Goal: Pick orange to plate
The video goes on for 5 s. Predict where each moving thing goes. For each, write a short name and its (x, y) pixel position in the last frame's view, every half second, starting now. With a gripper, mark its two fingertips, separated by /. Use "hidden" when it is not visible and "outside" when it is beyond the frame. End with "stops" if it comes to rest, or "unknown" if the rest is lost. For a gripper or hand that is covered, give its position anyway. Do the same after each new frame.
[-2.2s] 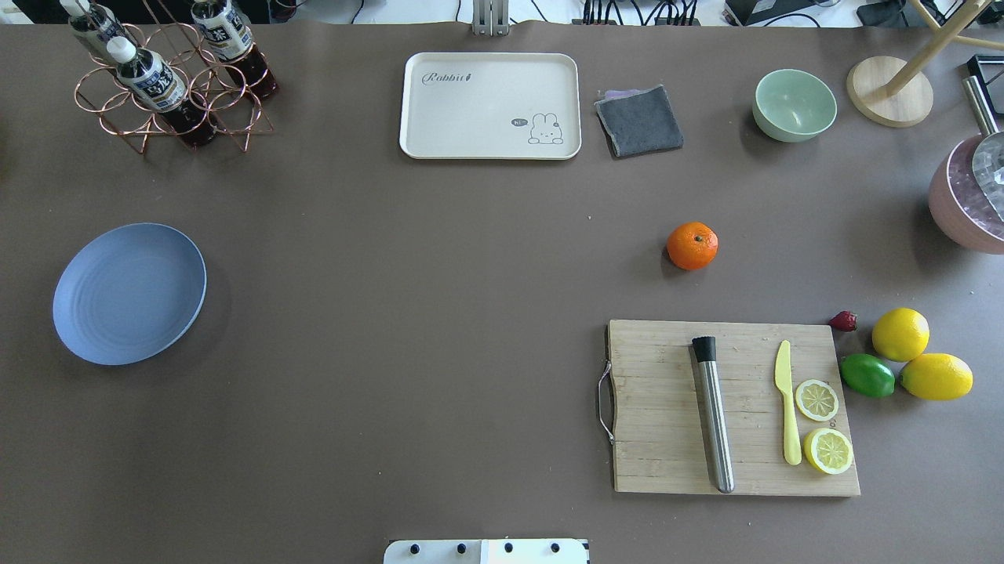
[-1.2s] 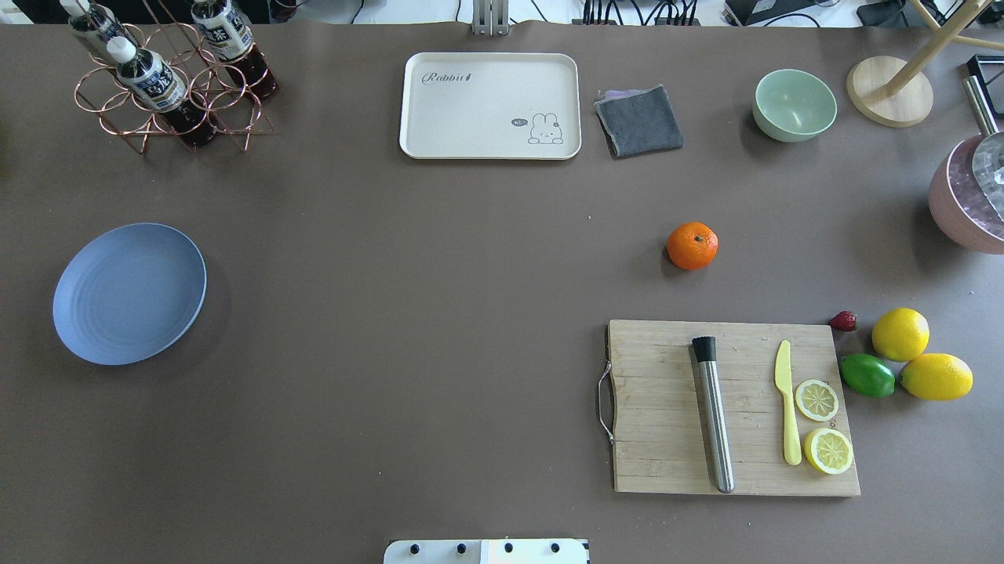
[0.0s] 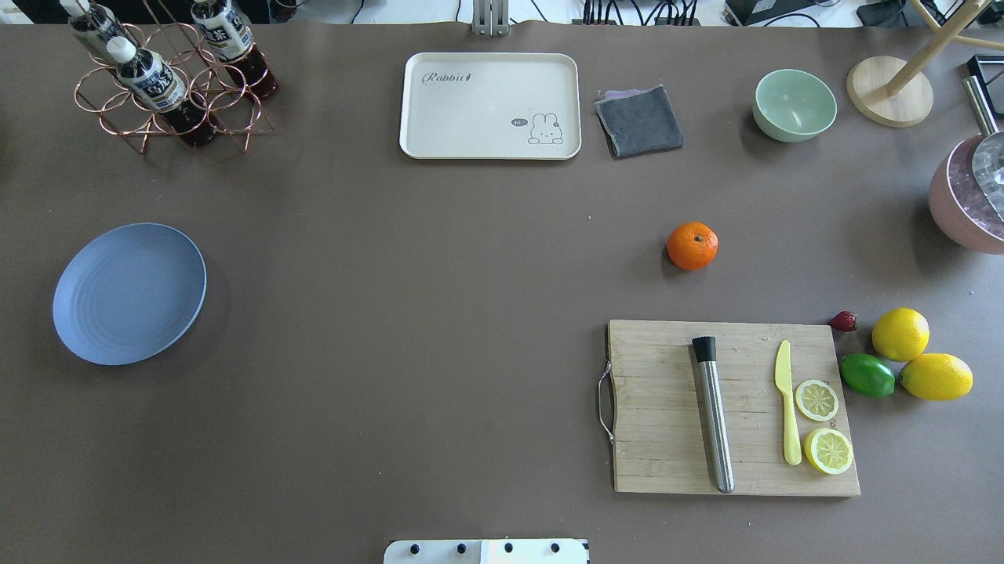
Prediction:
robot's left gripper: outside outside outside outside outside outside outside outside outside outside/(38, 239) (42, 261)/(80, 275)
robot's right gripper: outside outside outside outside outside outside outside outside (1002, 180)/outside (936, 177)/(997, 190) (897, 171)/(958, 186)

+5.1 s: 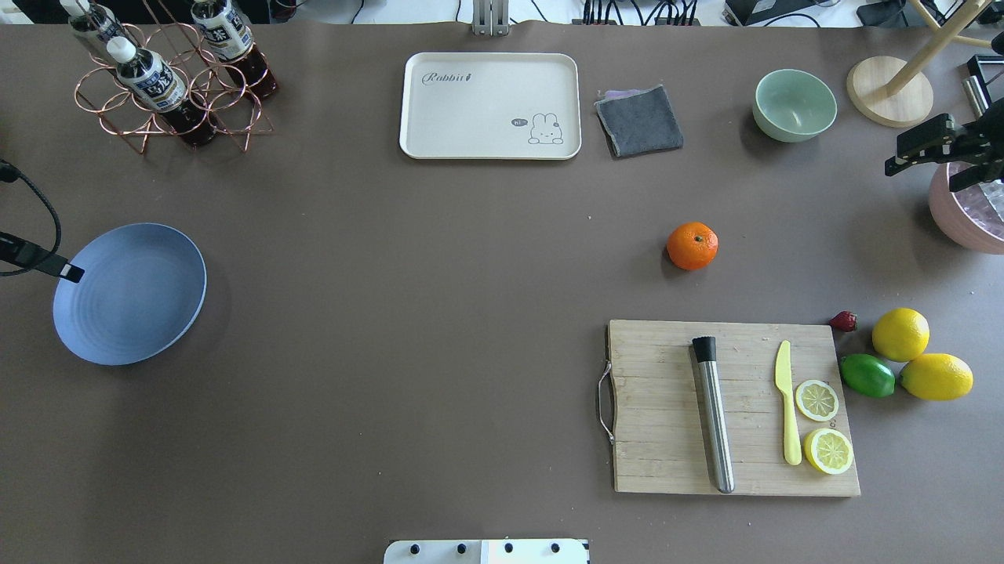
blue plate: (130, 295) (130, 295) (134, 296) (164, 279) (235, 236) (334, 210) (419, 219) (468, 228) (491, 236) (499, 252) (503, 275)
robot's left gripper: (45, 262)/(82, 276) (61, 271)/(97, 286) (81, 282)/(94, 287) (101, 271)/(103, 271) (160, 219)/(162, 219) (272, 214)/(274, 213) (362, 227)/(364, 226) (405, 237)/(408, 236) (417, 244)/(420, 243) (428, 260)/(430, 260) (433, 282)/(436, 281)
robot's right gripper: (892, 170)/(953, 185) (854, 168)/(915, 183) (830, 167)/(891, 182) (817, 171)/(878, 185) (797, 178)/(857, 191) (734, 196)/(794, 201) (688, 212)/(745, 213) (670, 223)/(726, 224) (667, 238)/(722, 239) (670, 243)/(719, 244) (674, 220)/(720, 222)

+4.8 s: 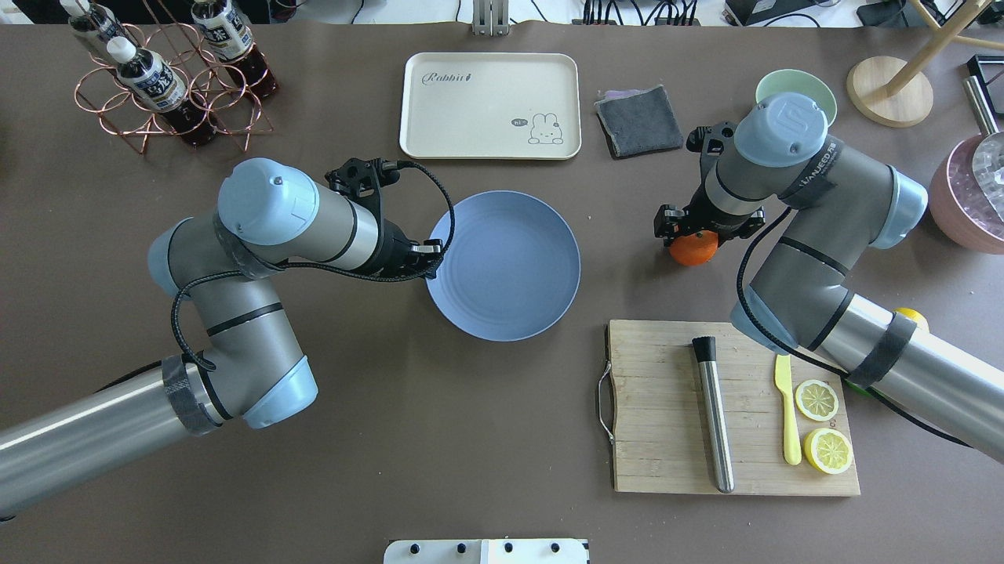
blue plate: (504, 266) (502, 285) stops
orange: (692, 241) (695, 213) (678, 209) (632, 228) (565, 267) (517, 293) (503, 293) (492, 289) stops
robot's left gripper: (434, 276)/(436, 275) (432, 290)/(436, 289) (400, 274)/(440, 270) (340, 222)/(392, 224) (268, 172)/(320, 188) (221, 155)/(272, 177) (203, 154)/(256, 175) (197, 155)/(250, 176) (177, 160)/(230, 181) (78, 150)/(132, 171) outside
robot's right gripper: (672, 232)/(717, 233) (673, 209)/(719, 212) (656, 202)/(703, 206) (594, 236)/(641, 241) (531, 273)/(578, 277) (492, 286)/(538, 289) (482, 287)/(528, 289) (455, 264)/(514, 270) (498, 210)/(561, 222) (666, 192)/(732, 196) (868, 189)/(936, 186)

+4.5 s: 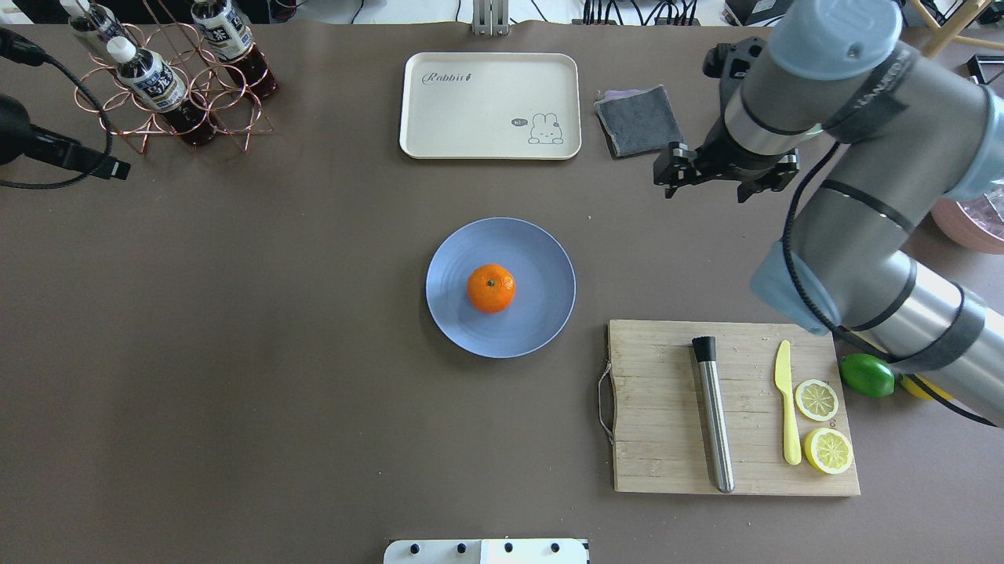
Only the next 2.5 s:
robot's left gripper: (74, 149)/(129, 171) outside outside outside outside outside
robot's right gripper: (670, 192)/(736, 196) (873, 190)/(941, 186) outside outside outside outside

